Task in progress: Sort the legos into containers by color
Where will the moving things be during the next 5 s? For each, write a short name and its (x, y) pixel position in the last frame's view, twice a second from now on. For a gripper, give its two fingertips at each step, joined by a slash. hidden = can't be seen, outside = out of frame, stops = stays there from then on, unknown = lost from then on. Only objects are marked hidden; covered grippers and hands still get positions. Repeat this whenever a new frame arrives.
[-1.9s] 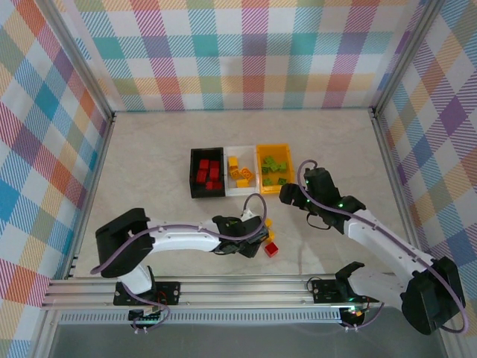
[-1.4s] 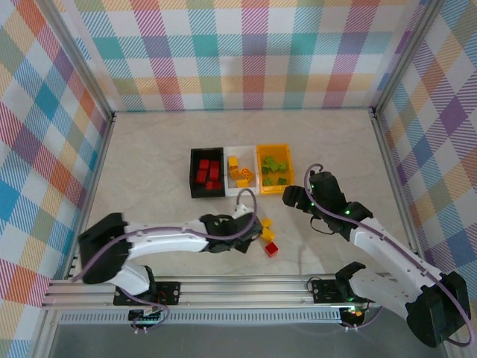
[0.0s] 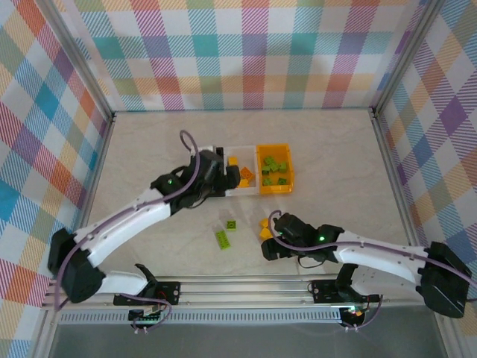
large yellow lego brick: (267, 235) (267, 235) (267, 235) (267, 235) (267, 235) (267, 235) hidden hidden hidden (233, 176) (233, 176)
robot's left gripper: (205, 176)/(233, 172) (183, 216)/(210, 211) (170, 225)/(197, 219) (170, 233)/(196, 227) (191, 238)/(217, 235) (192, 233)/(218, 229) (188, 233)/(214, 229) (186, 233)/(213, 229) (187, 231)/(214, 228) stops
robot's right gripper: (266, 249)/(286, 243) (265, 250)/(273, 247) (223, 201)/(231, 199) (198, 160)/(208, 160) (224, 170)/(243, 171) (254, 230)/(275, 228) (256, 242)/(273, 236) (255, 239)/(262, 237) (238, 184)/(246, 183) (232, 164)/(251, 164) (260, 218)/(281, 218)

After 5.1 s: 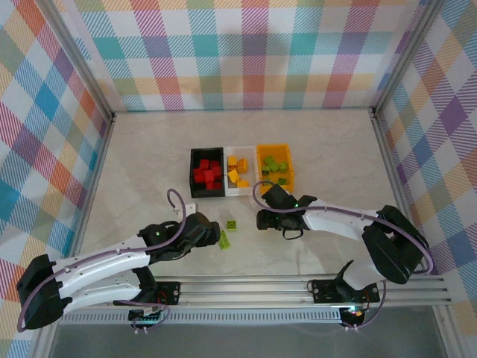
small green lego brick: (231, 225) (231, 225) (231, 225) (231, 225) (231, 225) hidden hidden hidden (275, 179) (273, 175) (273, 175)
robot's left gripper: (187, 231)/(214, 228) (185, 233)/(212, 229) (185, 233)/(211, 229) (184, 232)/(211, 229) (198, 223)/(226, 223) (225, 221)/(240, 224) (232, 224)/(237, 225) (268, 171)/(274, 172) (260, 165)/(282, 165) (191, 195)/(218, 191) (155, 220)/(181, 210)
robot's right gripper: (262, 222)/(283, 222) (259, 226)/(275, 225) (258, 221)/(267, 221) (238, 177)/(248, 176) (243, 172)/(263, 173) (274, 197)/(295, 199) (281, 201)/(303, 204) (286, 212)/(307, 215) (274, 227)/(294, 228) (233, 236)/(254, 231) (220, 241)/(236, 235)

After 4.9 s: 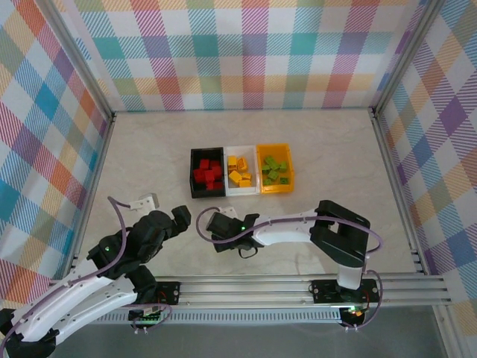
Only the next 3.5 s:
robot's left gripper: (158, 219)/(184, 209) (153, 221)/(180, 211) (159, 220)/(186, 211) (161, 220)/(188, 212) (159, 202)/(189, 196) (139, 181)/(166, 176) (146, 177)/(172, 174) (147, 181)/(173, 177)
robot's right gripper: (219, 241)/(236, 235) (224, 240)/(231, 237) (261, 202)/(268, 201) (260, 163)/(276, 164) (275, 176)/(301, 177) (295, 185)/(321, 192) (306, 188)/(334, 193) (330, 179)/(357, 184)

